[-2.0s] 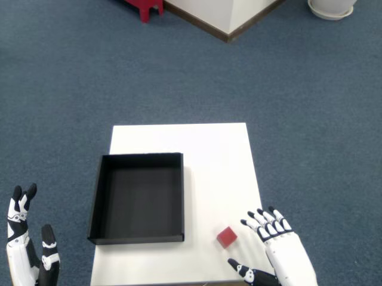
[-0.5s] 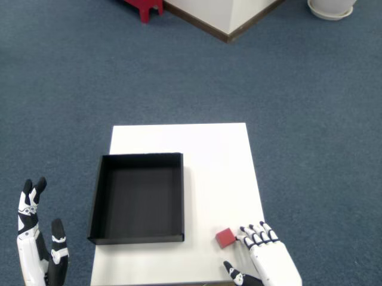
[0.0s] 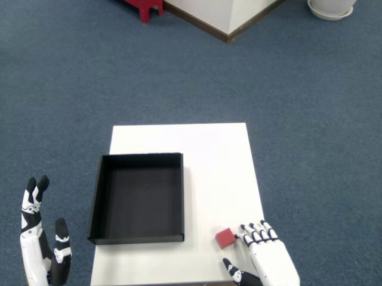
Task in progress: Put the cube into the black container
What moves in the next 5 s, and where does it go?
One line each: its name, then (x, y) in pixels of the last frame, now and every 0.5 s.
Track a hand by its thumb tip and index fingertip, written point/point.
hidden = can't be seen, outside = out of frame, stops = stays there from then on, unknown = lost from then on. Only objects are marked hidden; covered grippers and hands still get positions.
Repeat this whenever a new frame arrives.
left robot hand: (60, 219)/(32, 178) (62, 218)/(34, 178) (65, 218)/(39, 177) (70, 217)/(44, 177) (72, 215)/(47, 174) (75, 213)/(50, 172) (80, 213)/(56, 173) (86, 213)/(61, 172) (87, 214)/(62, 173) (89, 214)/(64, 173) (92, 215)/(67, 174)
right robot hand: (224, 259)/(235, 236) (222, 254)/(233, 232) (219, 248)/(232, 227) (220, 242)/(233, 223) (220, 243)/(233, 227) (219, 250)/(233, 235) (218, 251)/(234, 237) (218, 251)/(234, 237) (217, 250)/(233, 237) (217, 249)/(233, 236) (217, 246)/(233, 236)

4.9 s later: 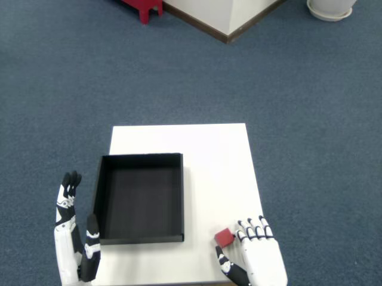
red cube: (224, 238) (224, 238) (224, 237) (223, 240) (223, 241) (222, 236) (213, 231) (198, 224) (181, 215) (158, 217) (146, 215)
left robot hand: (92, 214)/(67, 173) (94, 215)/(69, 175) (95, 216)/(72, 175) (96, 216)/(73, 175) (96, 218)/(73, 177) (91, 219)/(67, 178) (83, 225)/(59, 184) (76, 230)/(52, 191) (70, 235)/(46, 197) (69, 237)/(45, 201) (69, 245)/(46, 210)
right robot hand: (217, 247)/(233, 236) (218, 246)/(233, 235) (219, 245)/(233, 234) (218, 249)/(231, 237) (219, 250)/(231, 237) (218, 245)/(230, 231) (209, 241)/(221, 225) (194, 234)/(206, 216) (178, 227)/(190, 207) (154, 230)/(164, 206) (143, 228)/(152, 204)

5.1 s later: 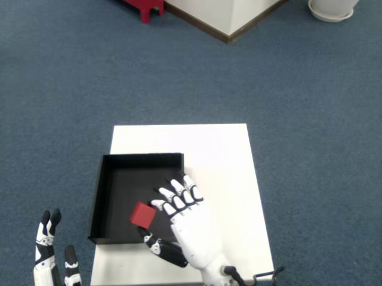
red cube: (143, 215) (140, 205) (136, 197) (136, 193) (149, 193) (145, 199) (136, 206) (133, 209) stops
left robot hand: (69, 246)/(47, 212) (75, 256)/(54, 222) (75, 253)/(54, 219) (78, 253)/(58, 219) (80, 253)/(61, 219) (78, 253)/(59, 220) (75, 254)/(56, 220) (54, 253)/(33, 219) (30, 245)/(7, 212) (31, 241)/(1, 207) (43, 242)/(4, 206)
right robot hand: (140, 228)/(149, 203) (137, 217)/(146, 194) (133, 209)/(142, 187) (136, 205)/(143, 183) (147, 204)/(156, 184) (147, 203)/(158, 181) (143, 202)/(157, 177) (172, 174)/(178, 156) (233, 158)/(229, 141) (271, 173)/(264, 153) (290, 195)/(282, 173)

